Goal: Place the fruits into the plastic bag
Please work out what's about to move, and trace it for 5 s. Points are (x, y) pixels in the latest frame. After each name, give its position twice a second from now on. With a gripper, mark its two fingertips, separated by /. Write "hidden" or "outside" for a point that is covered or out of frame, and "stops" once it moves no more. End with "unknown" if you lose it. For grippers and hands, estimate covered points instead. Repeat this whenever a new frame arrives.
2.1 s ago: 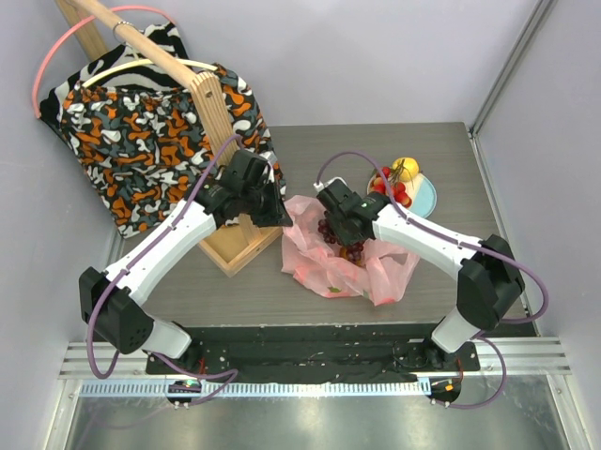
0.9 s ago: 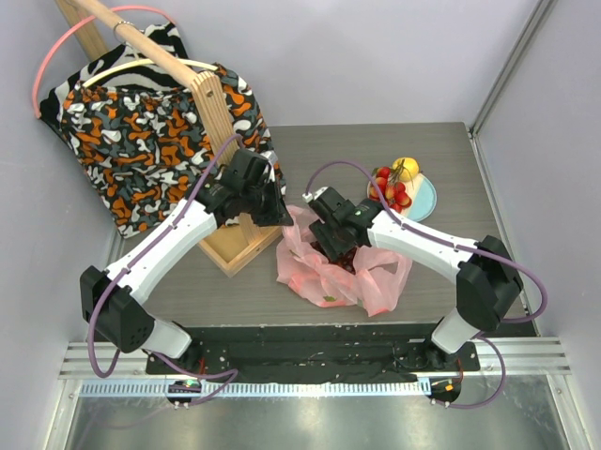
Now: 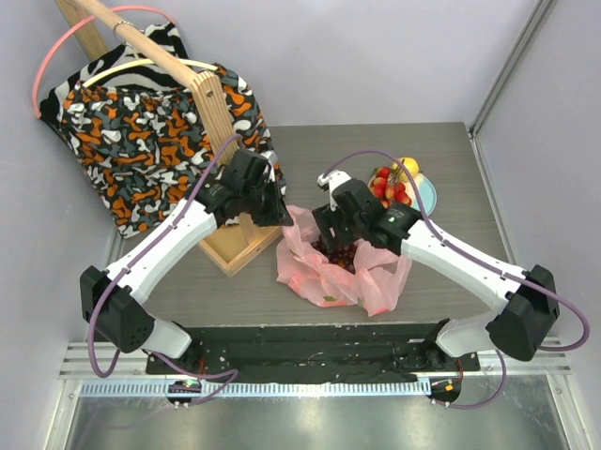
robot's right gripper: (325, 238)/(348, 226) (359, 198)/(382, 197) (389, 180)/(410, 185) (402, 160)/(419, 166) (400, 155)/(415, 160) (398, 159)/(411, 163) (399, 161)/(408, 163) (400, 162)/(403, 163) (400, 166)/(402, 167) (403, 163)/(405, 163) (411, 153)/(414, 153)

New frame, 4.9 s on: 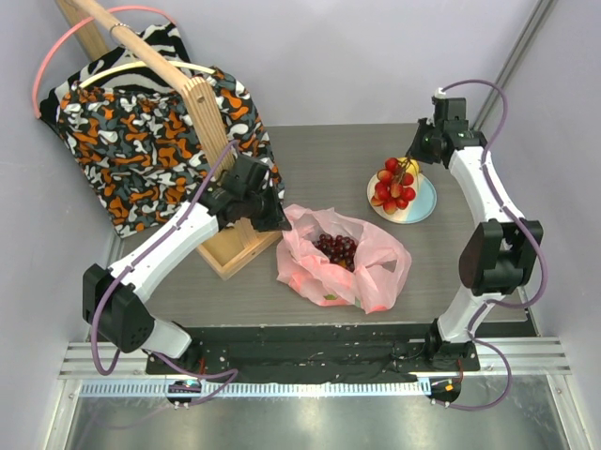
red lychee bunch: (394, 186) (399, 176) (382, 167) (343, 197) (343, 230) (337, 241) (330, 249) (327, 259) stops
robot's right gripper: (409, 155)/(412, 156) (415, 147)/(418, 147) (400, 132)/(402, 133) (355, 162)/(357, 162) (348, 204)/(351, 204) (340, 201)/(343, 200) (325, 222)/(328, 222) (320, 236)/(323, 235) (321, 233)/(324, 232) (314, 238)/(335, 230) (309, 217)/(333, 210)

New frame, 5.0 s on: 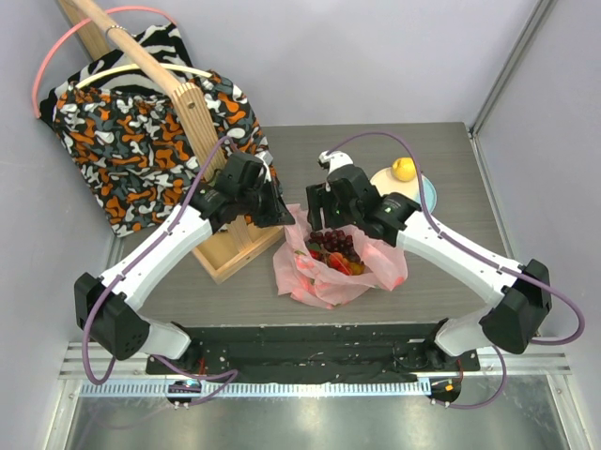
yellow lemon: (405, 170) hidden hidden (405, 170) (405, 170) (405, 170) (405, 170) (405, 173) (396, 171) (368, 183) (328, 228)
robot's left gripper: (293, 220)/(293, 220) (293, 221)/(293, 221) (292, 220)/(292, 220) (296, 214)/(296, 214) (300, 210)/(300, 210) (300, 210)/(300, 210) (300, 210)/(300, 210) (300, 210)/(300, 210) (302, 210)/(302, 210) (303, 210)/(303, 210) (299, 214)/(299, 214)
robot's right gripper: (309, 218)/(333, 211) (343, 182)/(368, 181) (379, 167)/(404, 170) (388, 161)/(413, 164) (396, 157)/(421, 161) (394, 167)/(419, 169) (395, 169)/(417, 171) (394, 173)/(417, 175) (394, 170)/(418, 174) (353, 182)/(375, 182) (318, 235)/(339, 227)

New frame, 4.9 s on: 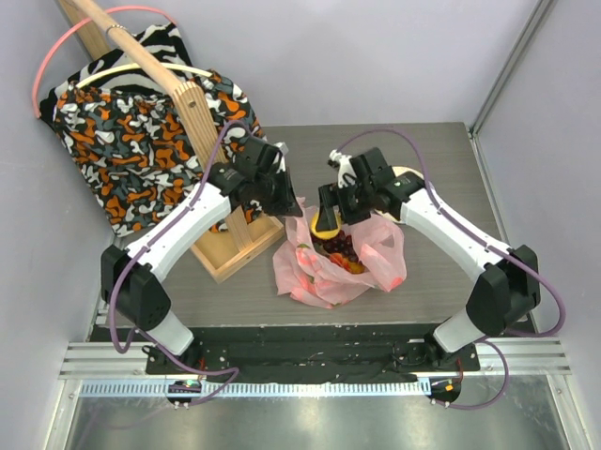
yellow lemon: (326, 225) (335, 238) (350, 240) (350, 245) (345, 247) (348, 255) (355, 265) (355, 263) stops
robot's left gripper: (301, 213)/(301, 213) (296, 215)/(296, 215) (293, 218)/(293, 218) stops
robot's right gripper: (320, 227)/(340, 221) (325, 243)/(348, 235) (344, 240)/(369, 233) (342, 249)/(366, 241) (336, 250)/(360, 241) (340, 257)/(363, 247) (348, 269)/(372, 257) (339, 265)/(368, 251) (333, 241)/(361, 231) (358, 255)/(380, 249) (357, 255)/(377, 250)

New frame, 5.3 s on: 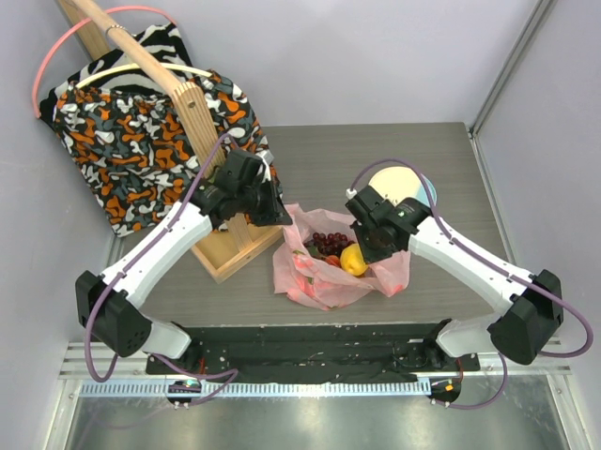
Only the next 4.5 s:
dark purple grape bunch: (331, 247) (338, 238) (347, 212) hidden hidden hidden hidden hidden hidden hidden
yellow lemon: (354, 260) (365, 254) (366, 221) (348, 229) (342, 231) (350, 232) stops
pink plastic bag: (339, 258) (341, 243) (345, 208) (335, 222) stops
wooden clothes rack: (182, 151) (182, 151) (182, 151) (182, 151) (182, 151) (182, 151) (181, 152) (176, 162) (172, 172) (172, 172)
orange camouflage garment on hanger: (161, 150) (161, 150) (161, 150) (161, 150) (161, 150) (161, 150) (162, 151) (168, 160) (173, 169) (173, 169)
zebra-print garment on hanger: (127, 86) (127, 86) (127, 86) (127, 86) (127, 86) (127, 86) (129, 86) (143, 91) (159, 100) (158, 99)
robot's left gripper: (290, 221)/(290, 221) (298, 203)/(298, 203) (300, 157)/(300, 157) (303, 166)/(303, 166) (300, 169)/(300, 169) (291, 171)/(305, 170) (272, 173)/(304, 175) (245, 182)/(277, 191) (246, 181)/(277, 190) (246, 175)/(277, 185)
robot's right gripper: (368, 261)/(371, 260) (375, 211)/(375, 211) (424, 139)/(424, 139) (405, 171)/(405, 171) (412, 168)/(412, 168) (402, 169)/(421, 170) (391, 162)/(433, 163) (403, 163)/(445, 166) (403, 164)/(445, 168) (409, 165)/(450, 169)

